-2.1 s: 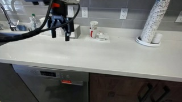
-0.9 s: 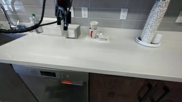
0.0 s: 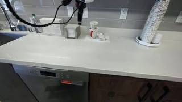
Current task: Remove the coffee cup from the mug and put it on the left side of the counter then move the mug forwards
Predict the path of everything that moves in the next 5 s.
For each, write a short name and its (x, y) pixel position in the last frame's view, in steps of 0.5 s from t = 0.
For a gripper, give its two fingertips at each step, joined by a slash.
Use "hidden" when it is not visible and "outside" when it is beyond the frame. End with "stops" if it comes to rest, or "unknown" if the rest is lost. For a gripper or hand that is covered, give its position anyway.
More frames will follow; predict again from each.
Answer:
patterned paper coffee cup: (94, 27) (94, 27) (94, 27) (94, 27) (94, 27) (94, 27) (94, 27) (94, 25) (95, 22) (95, 20) (91, 21)
gripper: (80, 25)/(81, 19) (82, 25)/(83, 19) (81, 24)/(86, 18) (85, 25)/(90, 20) (86, 26)/(91, 21) (89, 26)/(92, 23) (90, 26)/(92, 24) (90, 26)/(92, 25) (92, 24)/(92, 24) (92, 19)/(93, 19) (92, 18)/(92, 18)

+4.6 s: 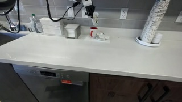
patterned paper coffee cup: (95, 19) (90, 21) (86, 23) (80, 26) (71, 29) (62, 32) (58, 34) (58, 35) stops
gripper: (92, 18)/(93, 18) (92, 18)/(92, 18) (86, 19)/(86, 19) (80, 21)/(80, 21) (71, 23)/(71, 23) (62, 28)/(62, 28) (57, 31)/(57, 30) (58, 32)/(58, 32) (60, 32)/(57, 30) (64, 26)/(60, 23) (72, 22)/(67, 20)

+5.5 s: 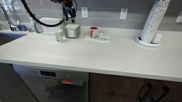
gripper: (73, 23)/(68, 21) (85, 25)/(78, 24) (90, 29)/(82, 29) (93, 31)/(85, 31) (94, 32)/(87, 31) (93, 32)/(90, 32) (93, 32)/(92, 32) (92, 31)/(91, 31) (92, 31)/(90, 31) (91, 32)/(90, 32) (92, 32)/(90, 32)

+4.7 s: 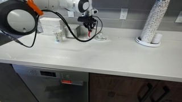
white and red mug: (91, 33) (93, 34) (94, 35) (93, 36) (93, 37) stops
gripper: (91, 32)/(90, 32) (93, 34)/(91, 34) (95, 35)/(93, 35) (95, 34)/(93, 34) (95, 36)/(93, 36) (96, 35)/(88, 35) (85, 26)/(76, 24) (74, 16)/(66, 17) (74, 16)/(66, 17) (74, 16)/(66, 17) (71, 22)/(63, 22)

